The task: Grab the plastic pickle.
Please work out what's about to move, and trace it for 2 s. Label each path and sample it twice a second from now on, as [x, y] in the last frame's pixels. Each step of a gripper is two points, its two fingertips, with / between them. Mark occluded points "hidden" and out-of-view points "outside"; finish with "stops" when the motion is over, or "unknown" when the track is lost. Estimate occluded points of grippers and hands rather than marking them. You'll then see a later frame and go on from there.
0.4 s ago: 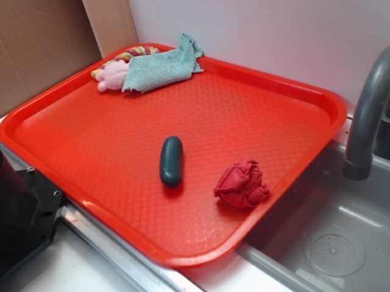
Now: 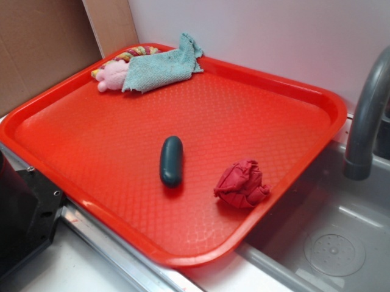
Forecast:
dark green plastic pickle: [171, 161] [171, 161] [168, 162] [141, 141] [101, 105]
robot's right gripper: outside [82, 86]/[133, 92] [144, 151]/[191, 159] [152, 163]/[182, 170] [110, 98]/[133, 102]

